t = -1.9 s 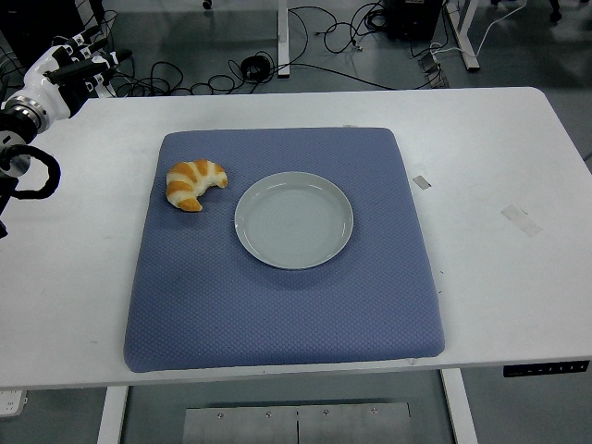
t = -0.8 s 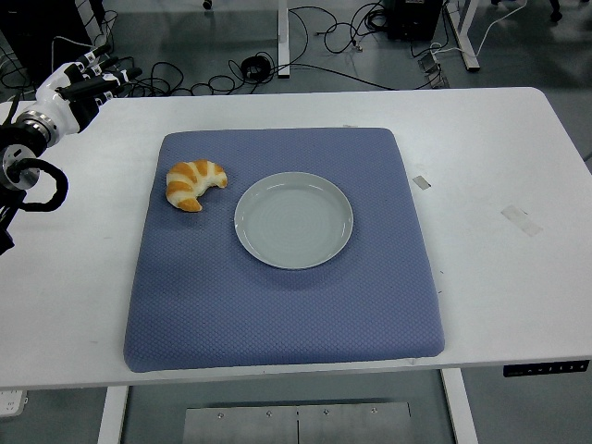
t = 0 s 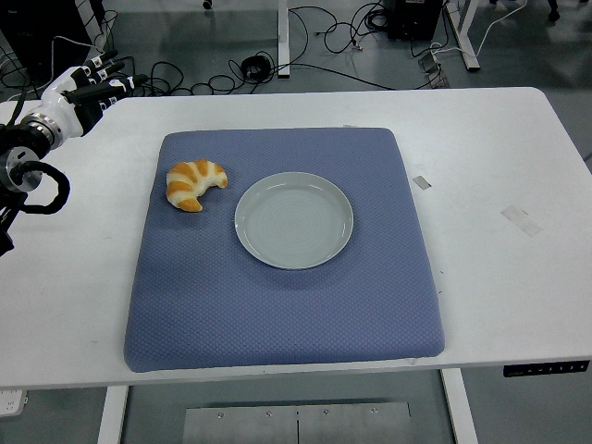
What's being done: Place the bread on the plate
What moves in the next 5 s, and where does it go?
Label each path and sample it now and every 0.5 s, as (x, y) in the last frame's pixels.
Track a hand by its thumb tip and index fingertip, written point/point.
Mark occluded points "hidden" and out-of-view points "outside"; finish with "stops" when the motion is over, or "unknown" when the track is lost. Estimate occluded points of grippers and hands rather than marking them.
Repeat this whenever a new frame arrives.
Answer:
white and black robot hand: (148, 79)/(117, 53) (149, 75)/(120, 46) (164, 56)/(138, 13) (178, 68)/(162, 11) (191, 118)/(190, 54) (189, 156)/(194, 95) (194, 180)/(194, 121) (210, 187)/(208, 130) (217, 196)/(217, 145) (213, 190)/(215, 147) (206, 183)/(210, 149)

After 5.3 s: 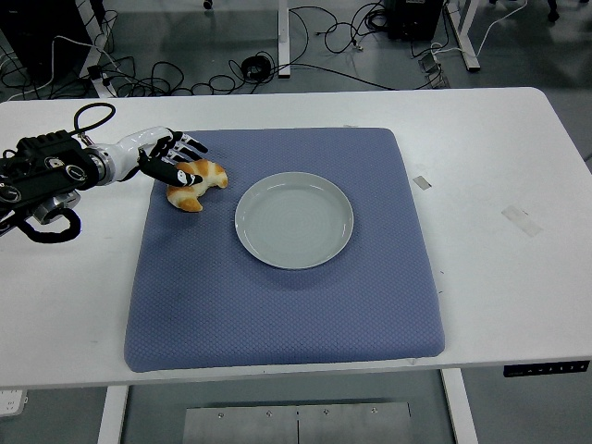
croissant: (194, 183) (195, 187) (196, 188) (197, 183) (211, 169) (246, 164) (275, 184) (282, 202) (280, 212) (280, 217) (281, 224)
white and black robot hand: (203, 179)/(207, 151) (204, 179)/(209, 156) (206, 178)/(212, 160) (208, 172)/(213, 156) (221, 157)/(228, 141) (257, 152)/(265, 137) (287, 173)/(296, 158) (295, 190)/(304, 177) (292, 200)/(302, 187) (290, 201)/(301, 186) (288, 203)/(300, 181)

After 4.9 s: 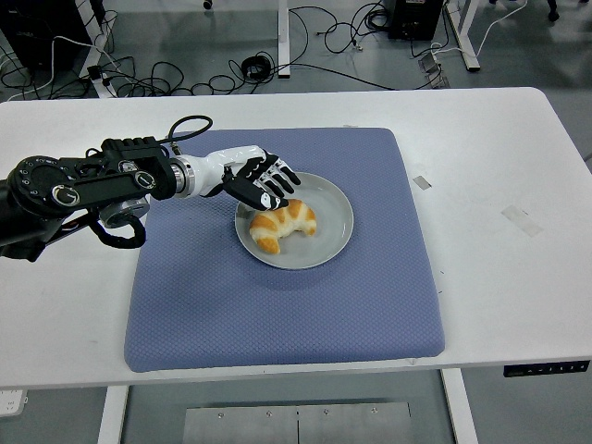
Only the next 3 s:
white and black robot hand: (289, 203)/(300, 183) (287, 205)/(299, 170) (282, 181)/(292, 128) (265, 117)/(266, 59) (213, 51)/(203, 4) (167, 29)/(148, 0) (150, 24)/(128, 0)

